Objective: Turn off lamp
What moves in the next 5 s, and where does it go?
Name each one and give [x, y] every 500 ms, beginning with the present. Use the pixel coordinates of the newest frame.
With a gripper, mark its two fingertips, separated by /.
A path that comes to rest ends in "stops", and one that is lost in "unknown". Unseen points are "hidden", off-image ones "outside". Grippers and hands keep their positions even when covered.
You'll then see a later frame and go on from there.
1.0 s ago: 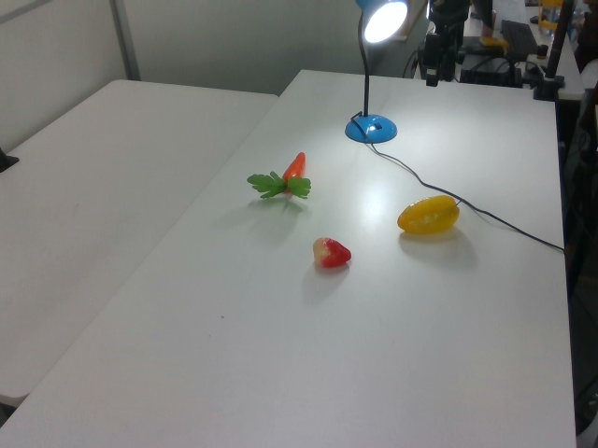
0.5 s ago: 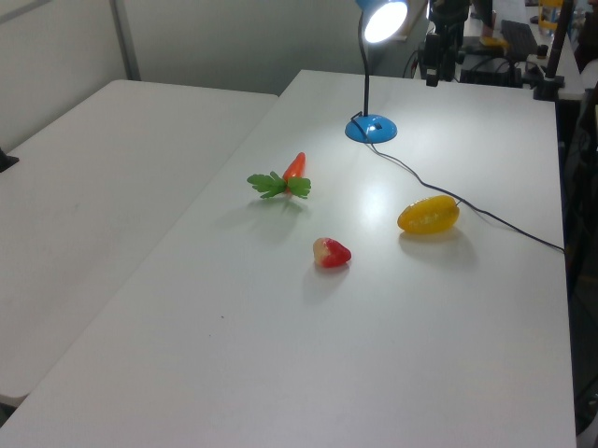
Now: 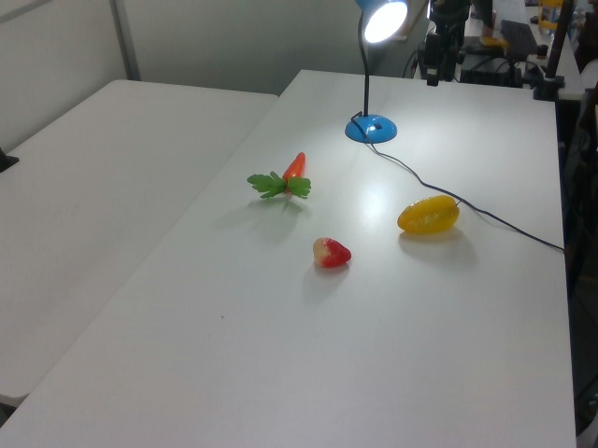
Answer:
gripper: [448, 72]/[433, 85] [447, 74]/[434, 86] [441, 84]/[440, 84] [429, 83]/[429, 83] [405, 90]/[405, 90] [394, 98]/[394, 98] [386, 103]/[385, 103] [381, 114]/[381, 114] [381, 122]/[381, 122] [382, 126]/[382, 126] [383, 129]/[383, 129]

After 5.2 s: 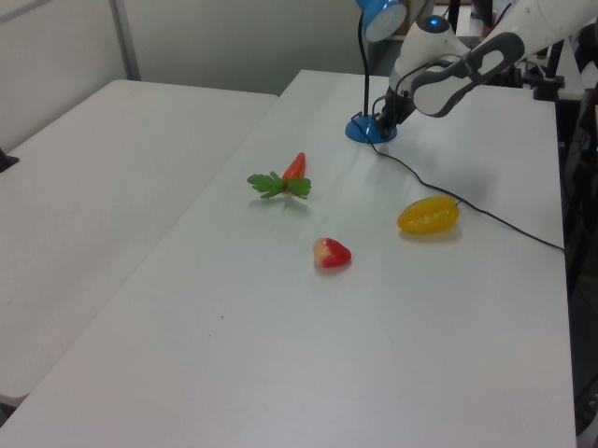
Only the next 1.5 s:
gripper: [385, 136]/[384, 136] [396, 125]/[396, 125] [431, 94]/[431, 95] [447, 82]/[438, 92]

